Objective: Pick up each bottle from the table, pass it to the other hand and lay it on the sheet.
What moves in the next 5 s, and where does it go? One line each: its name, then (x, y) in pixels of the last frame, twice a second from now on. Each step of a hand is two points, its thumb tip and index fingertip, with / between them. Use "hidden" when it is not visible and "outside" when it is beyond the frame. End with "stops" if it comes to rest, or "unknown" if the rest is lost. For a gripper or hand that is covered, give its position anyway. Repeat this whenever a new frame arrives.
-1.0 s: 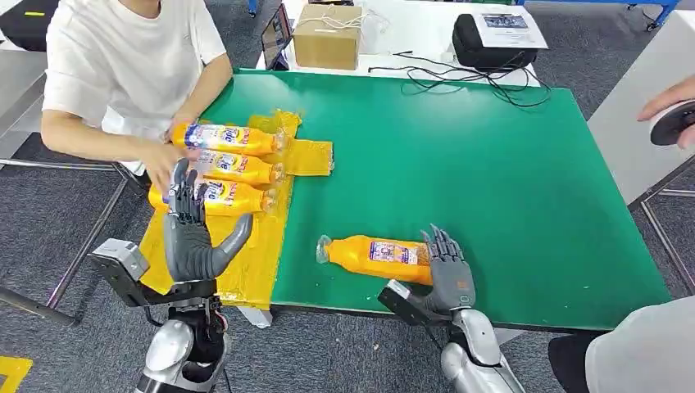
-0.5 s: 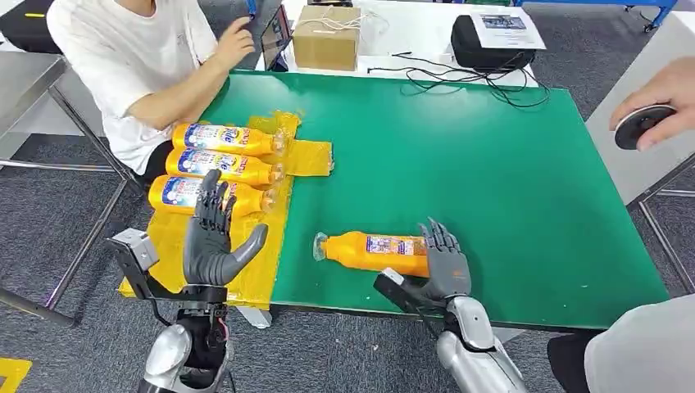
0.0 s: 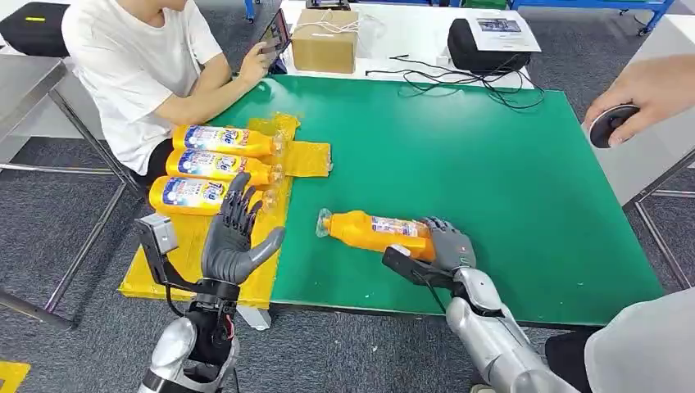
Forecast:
orange detergent bottle: (382, 236) (382, 230) (383, 225) (396, 202) (343, 209) (309, 226) (299, 238) (294, 242) (290, 244) (292, 238) (269, 202)
left robot hand: (281, 229)/(260, 201) (286, 229)/(267, 201) (287, 246)/(265, 216) (310, 282)/(289, 245) (331, 296)/(308, 253) (328, 289)/(298, 248) (317, 278)/(280, 240) (315, 276)/(273, 238) (315, 276)/(267, 238) (318, 264)/(264, 229) (294, 228)/(237, 192)
right robot hand: (410, 258)/(424, 219) (409, 258)/(424, 222) (392, 271)/(415, 232) (382, 252)/(418, 221) (338, 261)/(370, 222) (314, 278)/(338, 232) (303, 292)/(328, 245) (299, 294)/(324, 249) (298, 293)/(321, 251) (294, 291)/(321, 228) (403, 239)/(417, 187)
human hand on the right: (610, 143)/(585, 125) (652, 118)/(624, 133) (659, 99)/(650, 117) outside outside outside outside outside outside outside (659, 62)/(668, 102)

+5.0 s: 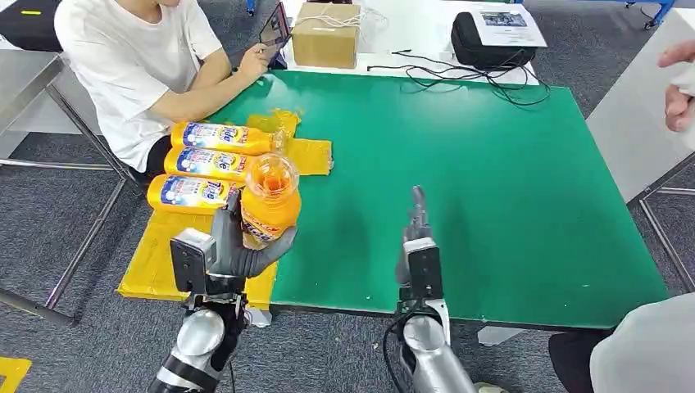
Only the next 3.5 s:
orange detergent bottle: (269, 202) (271, 199) (237, 238) (223, 244) (225, 241) (232, 232) stops
left robot hand: (294, 228)/(237, 192) (287, 220)/(251, 177) (257, 244)/(243, 211) (249, 253)/(242, 218) (257, 249)/(245, 205) (281, 214)/(237, 145) (288, 213)/(231, 147) (274, 216)/(212, 164)
right robot hand: (403, 239)/(417, 187) (420, 238)/(433, 187) (393, 221)/(404, 192) (391, 228)/(403, 200) (390, 227)/(403, 200) (380, 238)/(388, 207) (385, 237)/(393, 211) (403, 239)/(409, 213)
human hand on the right: (659, 62)/(668, 102) (647, 291)/(585, 314) (662, 296)/(596, 320) (690, 238)/(605, 258) outside outside outside outside

